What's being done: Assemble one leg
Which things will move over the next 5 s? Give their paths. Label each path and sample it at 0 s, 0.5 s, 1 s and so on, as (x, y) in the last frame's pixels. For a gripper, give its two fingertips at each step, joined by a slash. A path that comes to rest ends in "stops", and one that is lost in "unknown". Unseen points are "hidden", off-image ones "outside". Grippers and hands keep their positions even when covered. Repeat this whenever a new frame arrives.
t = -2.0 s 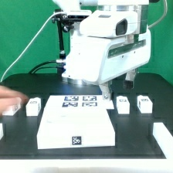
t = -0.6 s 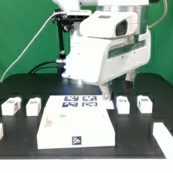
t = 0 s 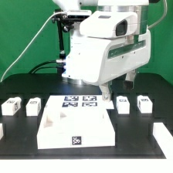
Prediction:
white square tabletop: (76, 127) (76, 127) (76, 127) (76, 127) (76, 127) (76, 127) (76, 127) (75, 126) (71, 126) (101, 136) (123, 141)
robot gripper: (109, 100)/(128, 89) (96, 106)/(112, 94) (78, 106)/(92, 94) (78, 108)/(88, 95) (79, 111)/(81, 99) (78, 116)/(79, 103) (77, 119)/(77, 107) (77, 113)/(77, 111) (77, 113)/(77, 111) (101, 122)/(101, 119) (121, 127)/(120, 124)

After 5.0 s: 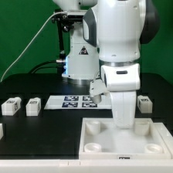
robot gripper: (121, 127)/(120, 124) (121, 132)/(119, 121) (122, 131)/(118, 117) (121, 124)/(118, 110) (121, 115)/(122, 103) (122, 111)/(138, 102) (128, 107)/(160, 102) (131, 107)/(163, 103) (131, 106)/(163, 103) (130, 104)/(162, 102) (129, 106)/(161, 105)

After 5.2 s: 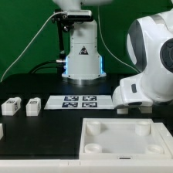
white tagged table leg: (145, 104) (146, 104) (145, 99) (146, 89) (149, 87) (147, 88) (145, 88) (144, 94) (141, 101) (146, 110) (153, 119)
robot gripper: (129, 108)/(161, 107) (141, 108)/(152, 108) (140, 102)/(152, 102) (140, 92)/(153, 91) (143, 89)/(158, 88) (140, 87)/(156, 85) (137, 86)/(154, 82) (135, 91)/(153, 87) (132, 97)/(151, 94) (136, 105)/(156, 102) (142, 113)/(164, 109)

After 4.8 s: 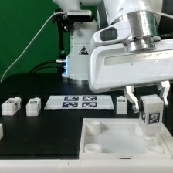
white tagged table leg: (151, 116) (155, 123) (156, 127) (156, 128) (155, 130) (155, 130) (155, 130) (155, 130) (155, 130) (154, 130) (154, 131)
robot gripper: (141, 112)/(162, 107) (145, 116)/(166, 111) (145, 120)/(169, 114) (142, 124)/(171, 117) (140, 127)/(171, 119) (140, 128)/(171, 120) (139, 127)/(171, 119) (139, 125)/(171, 117) (144, 124)/(167, 119) (144, 123)/(164, 122) (141, 122)/(166, 124)

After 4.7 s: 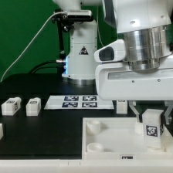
white tagged table leg: (153, 131) (155, 131) (156, 132) (157, 132) (157, 132) (158, 132) (157, 133) stops
robot gripper: (142, 122)/(164, 124) (141, 123)/(167, 123) (140, 123)/(170, 122) (140, 125)/(171, 121) (144, 130)/(171, 120) (150, 128)/(168, 123) (147, 127)/(168, 126) (145, 126)/(166, 130) (145, 126)/(168, 130) (144, 130)/(171, 126) (144, 134)/(171, 123)

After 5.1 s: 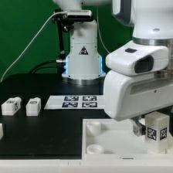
robot gripper: (144, 135)/(171, 122) (151, 132)/(167, 126) (150, 131)/(168, 129) (150, 127)/(168, 131) (148, 125)/(171, 135) (145, 126)/(171, 134) (144, 129)/(171, 128) (144, 132)/(171, 123) (152, 131)/(168, 125) (150, 127)/(168, 128) (148, 124)/(169, 132)

